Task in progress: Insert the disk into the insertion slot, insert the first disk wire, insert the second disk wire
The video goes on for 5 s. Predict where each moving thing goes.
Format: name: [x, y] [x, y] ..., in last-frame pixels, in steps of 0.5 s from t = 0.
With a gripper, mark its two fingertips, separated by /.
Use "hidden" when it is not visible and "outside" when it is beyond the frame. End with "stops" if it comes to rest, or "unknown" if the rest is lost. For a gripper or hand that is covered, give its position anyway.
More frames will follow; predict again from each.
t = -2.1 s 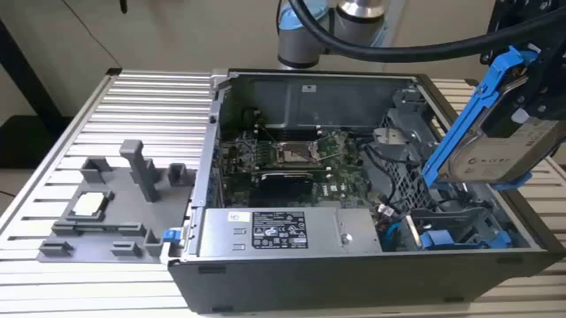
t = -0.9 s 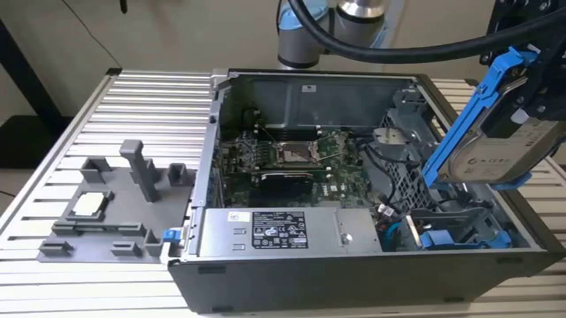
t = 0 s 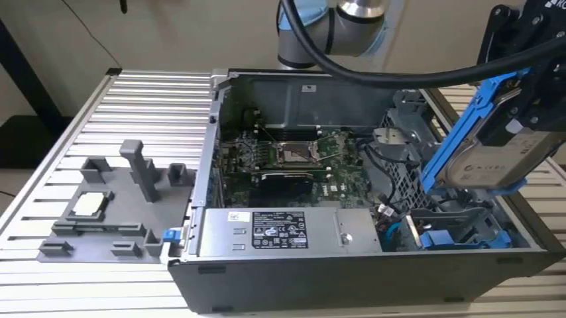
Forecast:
hard disk in blue caddy: [500, 137] [498, 144] [495, 152] [492, 159] [490, 166] [486, 173] [483, 178] [482, 182] [480, 186] stops
gripper: [479, 126]/[492, 142] [479, 132]/[492, 148] [478, 141]/[492, 157] [477, 149]/[491, 166] [475, 156]/[489, 172] [472, 161]/[486, 177] [468, 166]/[482, 182] [467, 171]/[480, 187] [466, 174]/[479, 190] stops

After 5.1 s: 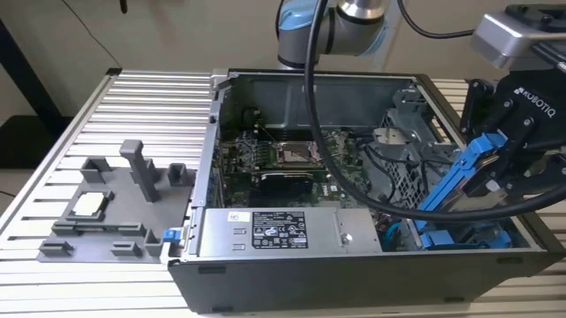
gripper: [464, 175]/[477, 192] [459, 175]/[471, 191] [455, 175]/[466, 191] [457, 170]/[469, 185] [458, 166]/[470, 182] [460, 166]/[472, 182] [463, 169]/[475, 185] [466, 172]/[478, 188] stops

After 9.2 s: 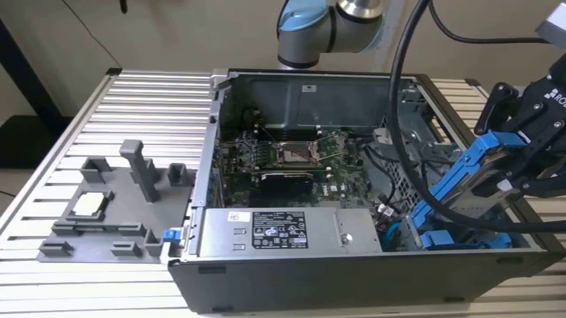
hard disk in blue caddy: [482, 185] [483, 184] [485, 183] [486, 182] [486, 182] [483, 184] [472, 189] [468, 192] stops

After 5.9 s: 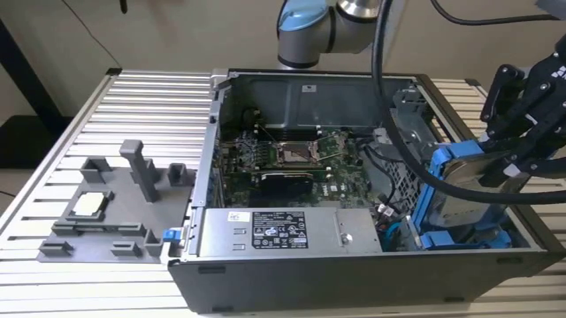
hard disk in blue caddy: [467, 188] [472, 187] [476, 186] [481, 185] [482, 185] [481, 185] [481, 185] [478, 188] [469, 201] [459, 214] [449, 226]
gripper: [478, 164]/[490, 179] [478, 161]/[491, 177] [490, 160]/[503, 175] [496, 158]/[510, 173] [495, 155]/[509, 170] [497, 155]/[511, 170] [498, 157]/[511, 172] [496, 161]/[509, 176] [493, 166]/[505, 181] [489, 170]/[500, 185] [489, 167]/[501, 183]

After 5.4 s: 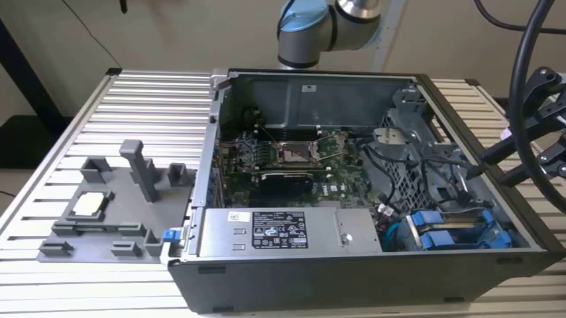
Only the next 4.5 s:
gripper: [489, 159]/[505, 180] [493, 160]/[509, 180] [497, 160]/[513, 180] [502, 160]/[518, 180] [502, 162]/[518, 181] [499, 162]/[515, 182] [494, 162]/[509, 181] [491, 161]/[507, 180] [486, 161]/[501, 180] [479, 160]/[495, 179]

